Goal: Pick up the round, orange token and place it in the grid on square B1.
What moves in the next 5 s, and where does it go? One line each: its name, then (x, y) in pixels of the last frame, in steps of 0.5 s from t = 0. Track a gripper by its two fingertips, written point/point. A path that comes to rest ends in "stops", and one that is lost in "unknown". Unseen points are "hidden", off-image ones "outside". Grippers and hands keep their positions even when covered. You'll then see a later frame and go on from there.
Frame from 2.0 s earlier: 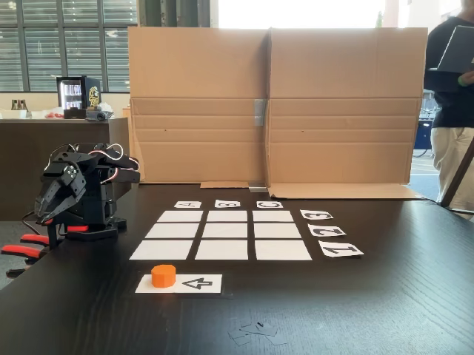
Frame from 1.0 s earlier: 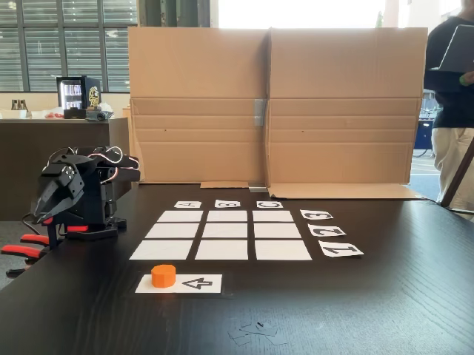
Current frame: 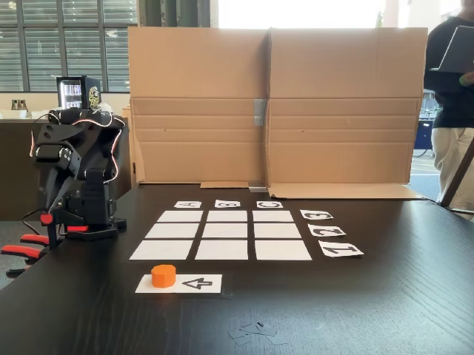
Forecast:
orange token: (164, 276) (164, 276) (164, 276) (164, 276) (164, 276) (164, 276) (164, 276) (164, 276) (163, 276) (153, 263) (158, 208)
black robot gripper: (46, 212)/(45, 212) (74, 216)/(74, 215) (101, 220)/(102, 219) (121, 231)/(129, 220) (135, 247)/(154, 218) (150, 257)/(177, 231) (157, 265)/(188, 242) (159, 271)/(192, 251) (160, 271)/(170, 280) (149, 259)/(160, 266) (152, 207)/(166, 208)

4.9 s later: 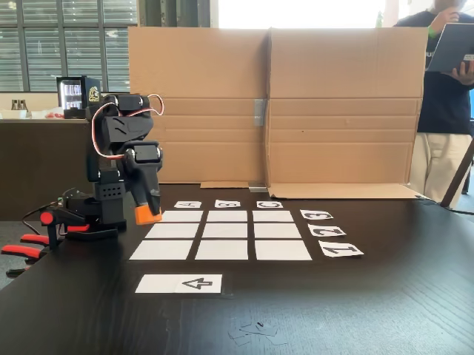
orange token: (148, 214) (196, 186) (225, 192) (218, 215) (211, 237) (218, 242) (222, 246) stops
black robot gripper: (143, 212)/(156, 214) (186, 191)/(207, 183) (216, 198)/(236, 189) (210, 218)/(229, 215) (203, 238)/(222, 241) (210, 243)/(229, 246) (209, 245)/(245, 232) (196, 235)/(236, 173) (121, 200)/(131, 146) (49, 182)/(48, 163) (39, 202)/(38, 189)

